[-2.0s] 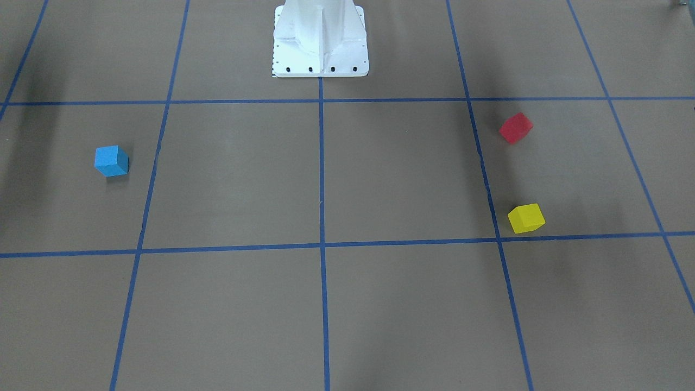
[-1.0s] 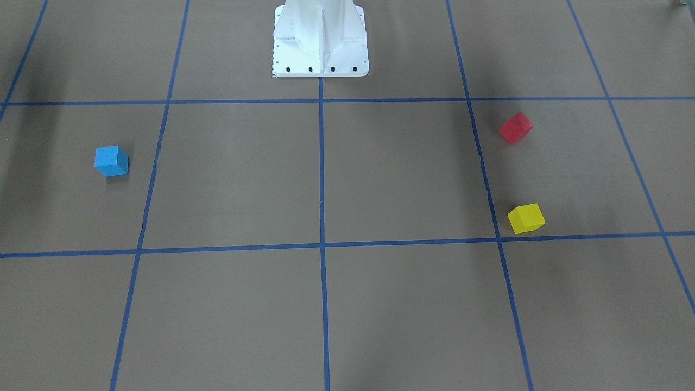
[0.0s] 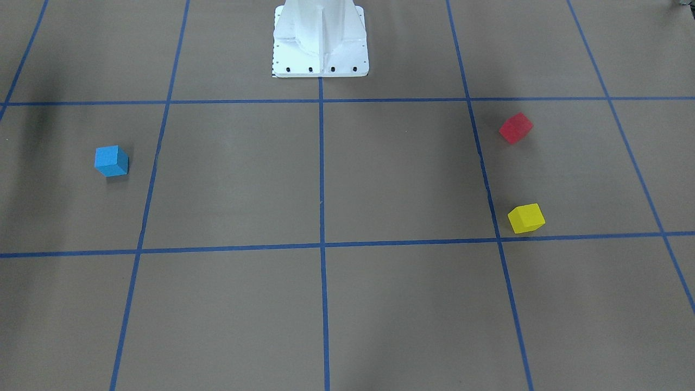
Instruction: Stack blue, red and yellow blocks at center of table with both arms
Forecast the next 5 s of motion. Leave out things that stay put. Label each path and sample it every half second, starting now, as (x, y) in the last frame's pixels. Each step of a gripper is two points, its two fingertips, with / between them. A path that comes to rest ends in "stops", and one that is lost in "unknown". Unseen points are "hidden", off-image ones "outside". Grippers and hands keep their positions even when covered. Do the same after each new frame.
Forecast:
blue block: (111, 161) (111, 161) (111, 161) (111, 161) (142, 167) (177, 175) (224, 180) (290, 184) (328, 186) stops
robot's right gripper: outside (43, 151)/(1, 166) (103, 159)/(62, 166) (122, 156)/(83, 162) (122, 160)/(100, 164) (156, 169)/(134, 174) (243, 175)/(219, 178) (326, 179)/(304, 179) (337, 183)/(316, 184) (340, 184)/(306, 186) (329, 196)/(285, 200)

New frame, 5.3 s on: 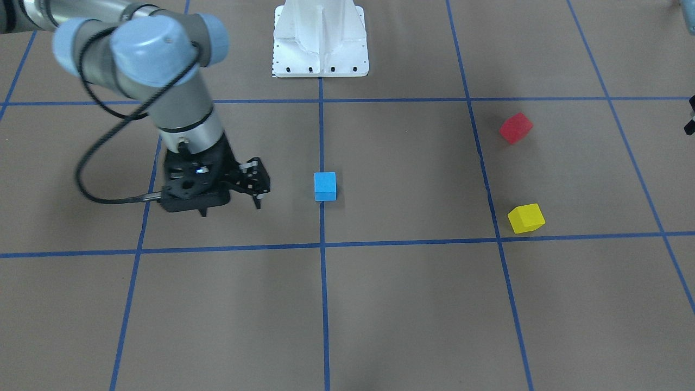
red block: (516, 127) (516, 127) (516, 127) (516, 127) (516, 127) (514, 126) (511, 123) (502, 120) (487, 130) (435, 149) (356, 172)
robot's left gripper: outside/(692, 132) (655, 162)/(612, 154) (585, 172)/(546, 166) (549, 161)/(513, 144) (533, 139)/(505, 116) (522, 133)/(497, 110) (520, 134)/(500, 117) (511, 127)/(496, 114) (489, 143)/(470, 131) (422, 160)/(400, 151) (361, 177)/(337, 173)
robot's right gripper: (262, 209)/(213, 217) (113, 228)/(53, 244) outside outside outside outside outside outside outside outside outside

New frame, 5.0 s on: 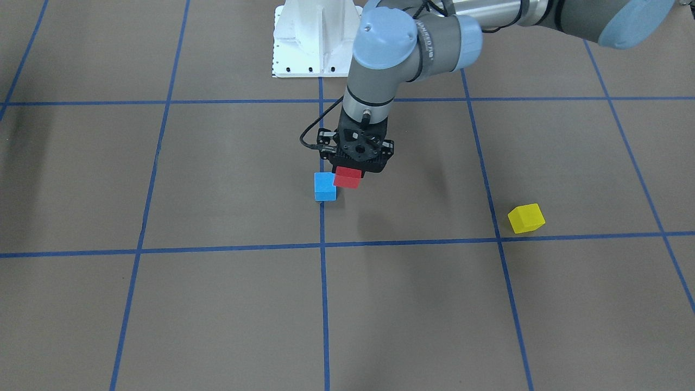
red block: (349, 175) (338, 175) (327, 175) stops
robot's left gripper: (357, 178)/(333, 174) (337, 182)/(314, 180) (336, 180)/(313, 178) (336, 179)/(313, 178) (336, 180)/(314, 178) (337, 180)/(314, 179) (338, 183)/(315, 183) (337, 182)/(314, 183) (338, 180)/(309, 180) (351, 178)/(309, 174) (425, 193)/(383, 180)

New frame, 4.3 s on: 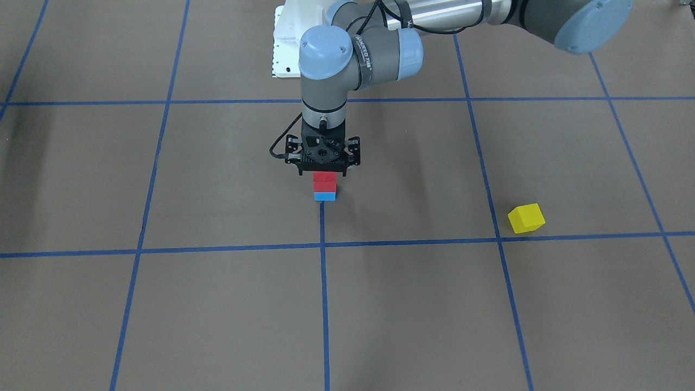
yellow block: (526, 218) (526, 218) (526, 218) (526, 218) (526, 218) (526, 218) (526, 218) (526, 218) (525, 219) (525, 219) (511, 208)
robot's left gripper: (343, 177)/(303, 174) (396, 188)/(354, 178) (492, 207)/(451, 189) (555, 214)/(515, 194) (556, 234)/(522, 209) (548, 232)/(519, 203) (541, 230)/(515, 200) (543, 233)/(518, 202) (543, 233)/(522, 209) (535, 229)/(520, 212) (526, 213)/(504, 200)

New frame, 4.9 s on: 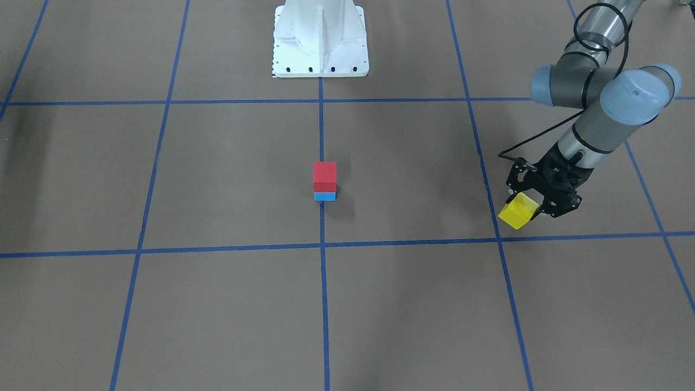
yellow block: (518, 211) (479, 198) (436, 186) (385, 178) (335, 169) (324, 166) stops
robot's left gripper: (529, 216)/(508, 202) (480, 198)/(456, 191) (396, 168)/(371, 165) (338, 163)/(313, 162) (337, 169)/(312, 169) (334, 167)/(311, 166) (334, 165)/(310, 165) (334, 165)/(310, 164) (336, 166)/(312, 165) (341, 166)/(309, 165) (365, 147)/(321, 141)

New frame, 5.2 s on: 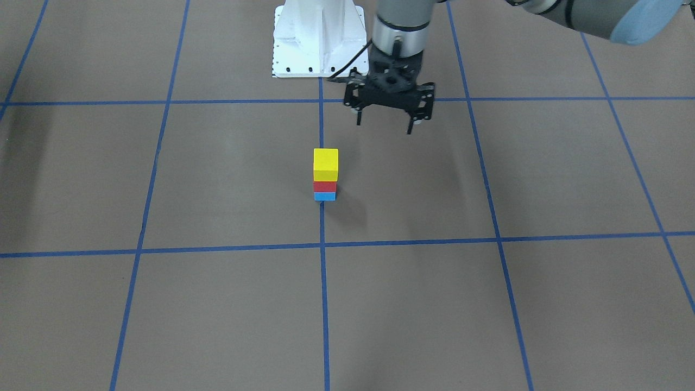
robot's left gripper: (406, 135)/(360, 126) (596, 133)/(543, 118) outside outside outside outside outside outside outside outside outside

